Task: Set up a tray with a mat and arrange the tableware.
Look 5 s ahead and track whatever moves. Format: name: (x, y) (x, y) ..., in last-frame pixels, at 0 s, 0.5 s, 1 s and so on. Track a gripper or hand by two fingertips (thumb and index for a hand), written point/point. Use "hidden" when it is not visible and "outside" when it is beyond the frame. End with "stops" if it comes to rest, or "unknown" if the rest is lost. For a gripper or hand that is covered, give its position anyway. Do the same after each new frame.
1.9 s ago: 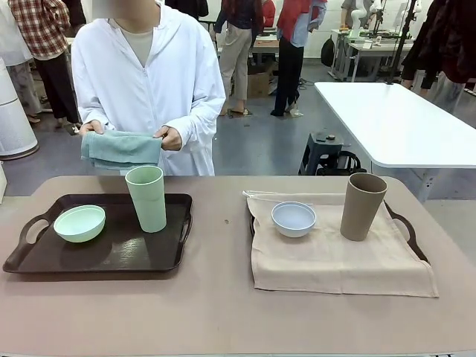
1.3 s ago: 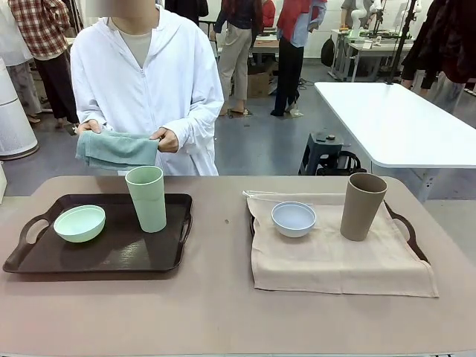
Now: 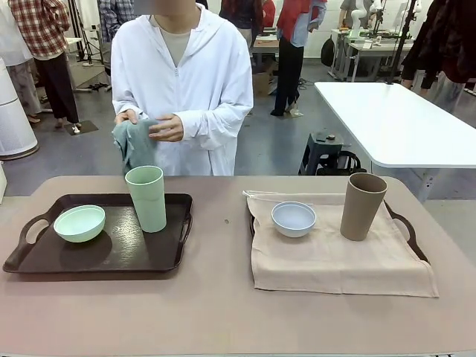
teal cloth mat: (137, 147) (138, 144) (140, 142) (141, 143) (139, 145) (140, 144) (140, 143) (141, 151) (143, 157) (149, 156) (150, 149)
hand on the left: (135, 123)/(126, 125) (139, 115)/(132, 118) (141, 109)/(136, 117) (139, 110)/(133, 119) (110, 114)/(106, 120) (78, 115)/(72, 120) (74, 104)/(70, 109) (99, 98)/(96, 102) (120, 98)/(118, 102) (127, 106)/(130, 114) (133, 123)/(129, 129)
hand on the right: (156, 119)/(149, 128) (151, 109)/(141, 116) (151, 110)/(139, 119) (149, 112)/(135, 124) (166, 111)/(155, 121) (198, 116)/(198, 120) (203, 120)/(203, 123) (171, 110)/(168, 114) (139, 102)/(138, 107) (128, 100)/(132, 105) (141, 95)/(138, 97)
robot's left gripper: outside outside (8, 143)/outside (34, 148)/outside (33, 147)/outside (43, 152)/(8, 161) (55, 153)/(21, 157) (58, 155)/(25, 159) (58, 156)/(25, 160) (55, 169)/(22, 174) (57, 183)/(27, 185)
robot's right gripper: outside (453, 148)/(438, 128) (373, 148)/(359, 142) (329, 167)/(323, 166) (328, 167)/(322, 164) (306, 162)/(310, 173) (244, 178)/(249, 196) (216, 179)/(217, 196) (215, 176)/(216, 194) (186, 176)/(185, 198) (177, 187)/(176, 208)

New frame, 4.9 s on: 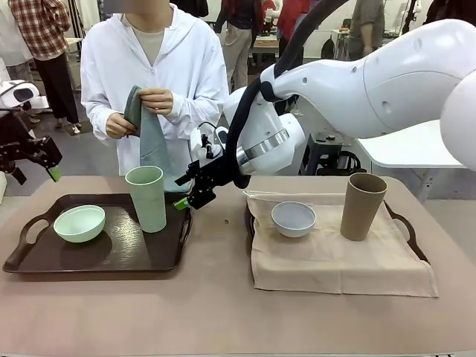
light green bowl: (80, 223) (80, 223) (80, 223) (80, 223) (80, 223) (80, 223) (80, 223) (80, 223) (84, 219) (83, 216) (61, 177)
tall green cup: (147, 198) (147, 198) (147, 197) (146, 197) (145, 196) (144, 197) (143, 197) (142, 198) (143, 197) (147, 189) (135, 152)
teal cloth mat: (152, 148) (142, 155) (141, 156) (140, 157) (138, 158) (140, 159) (142, 160) (143, 158) (138, 148) (132, 126) (125, 100)
hand on the left: (135, 128)/(131, 133) (123, 105)/(119, 113) (124, 107)/(119, 114) (125, 109)/(120, 116) (126, 111)/(120, 117) (125, 117)/(119, 123) (123, 123)/(119, 129) (117, 124)/(114, 130) (94, 109)/(88, 112) (61, 87)/(64, 91) (41, 35)/(54, 48)
hand on the right: (141, 91)/(138, 93) (138, 109)/(137, 114) (137, 112)/(134, 117) (135, 115)/(132, 121) (134, 118)/(129, 124) (140, 122)/(136, 128) (147, 127)/(142, 133) (156, 127)/(151, 132) (175, 112)/(173, 116) (193, 89)/(193, 94) (191, 34)/(192, 42)
robot's left gripper: (56, 180)/(25, 183) (62, 192)/(33, 193) (63, 194)/(34, 196) (64, 197)/(35, 199) (68, 209)/(40, 211) (70, 214)/(42, 217) (75, 221)/(47, 224) (68, 225)/(61, 226) (66, 224)/(63, 225) (64, 222)/(62, 222) (42, 185)/(40, 185)
robot's right gripper: (177, 184)/(176, 206) (170, 194)/(168, 213) (166, 194)/(164, 213) (166, 195)/(161, 214) (161, 196)/(154, 213) (153, 198)/(146, 216) (141, 205)/(139, 214) (140, 207)/(139, 214) (144, 201)/(141, 217) (147, 195)/(144, 210) (138, 160)/(132, 175)

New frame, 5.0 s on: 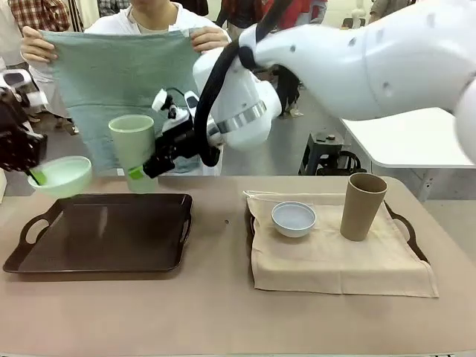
light green bowl: (61, 177) (31, 150) (31, 151) (31, 151) (31, 151) (31, 151) (31, 151) (31, 151) (35, 160) (43, 183) (52, 205)
tall green cup: (135, 152) (112, 118) (112, 121) (111, 120) (111, 120) (111, 120) (111, 120) (111, 120) (115, 131) (125, 157) (135, 184)
teal cloth mat: (125, 100) (130, 127) (119, 167) (102, 204) (102, 218) (103, 232) (103, 241) stops
hand on the left: (41, 35)/(54, 48) (39, 71)/(49, 83) (24, 128)/(21, 135) (0, 201)/(0, 208) (27, 198)/(22, 203) (54, 195)/(45, 198) (81, 183)/(72, 188) (97, 168)/(92, 176) outside outside outside
hand on the right: (191, 34)/(192, 42) (201, 84)/(199, 92) (184, 158)/(193, 158) (180, 201)/(176, 212) (184, 197)/(184, 206) (187, 194)/(193, 199) (194, 181)/(201, 184) (199, 164)/(205, 167) outside outside outside
robot's left gripper: (42, 185)/(40, 185) (6, 156)/(4, 156) (5, 157)/(3, 157) (5, 157)/(4, 157) (5, 157)/(4, 157) (5, 157)/(4, 157) (5, 157)/(4, 157) (5, 157)/(4, 157) (6, 160)/(5, 160) (20, 191)/(19, 192) (31, 210)/(29, 210)
robot's right gripper: (138, 160)/(132, 175) (119, 129)/(109, 146) (121, 132)/(111, 150) (119, 130)/(109, 148) (119, 130)/(109, 148) (119, 130)/(110, 148) (119, 130)/(110, 148) (119, 130)/(110, 148) (121, 134)/(112, 151) (139, 170)/(133, 189) (137, 189)/(132, 207)

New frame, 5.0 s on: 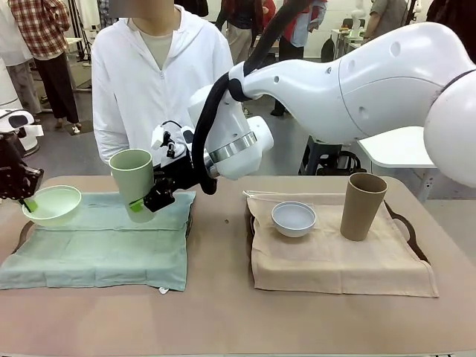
light green bowl: (52, 205) (62, 211) (72, 217) (80, 221) (83, 222) stops
tall green cup: (135, 184) (139, 190) (144, 195) (147, 199) (148, 199) stops
robot's left gripper: (31, 210)/(29, 210) (44, 219)/(42, 219) (52, 226)/(50, 226) (62, 224)/(60, 225) (66, 227)/(64, 227) (77, 225)/(49, 229) (76, 227)/(51, 232) (78, 226)/(45, 232) (77, 227)/(43, 233) (74, 214)/(40, 220) (78, 201)/(44, 205)
robot's right gripper: (137, 189)/(132, 207) (140, 196)/(136, 213) (148, 200)/(144, 217) (147, 202)/(143, 219) (149, 203)/(145, 219) (151, 201)/(147, 220) (152, 202)/(147, 220) (153, 202)/(147, 220) (153, 202)/(148, 220) (160, 200)/(154, 216) (185, 202)/(175, 216)

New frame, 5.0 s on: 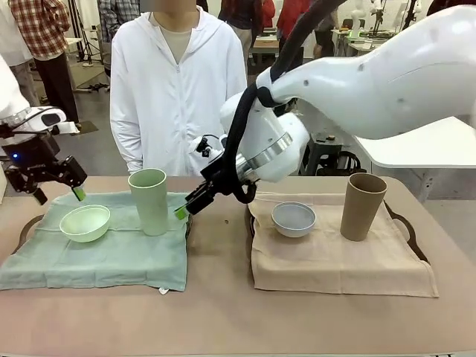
robot's left gripper: (78, 201)/(44, 205) (104, 179)/(70, 179) (111, 172)/(75, 169) (111, 173)/(74, 169) (111, 173)/(74, 169) (108, 173)/(72, 170) (74, 170)/(37, 175) (69, 170)/(31, 176) (34, 156)/(7, 175) outside outside
robot's right gripper: (185, 202)/(175, 216) (241, 185)/(219, 194) (277, 166)/(242, 176) (277, 162)/(241, 171) (278, 164)/(242, 173) (284, 164)/(249, 173) (380, 186)/(339, 185) (395, 188)/(352, 185) (436, 185)/(412, 161) outside outside

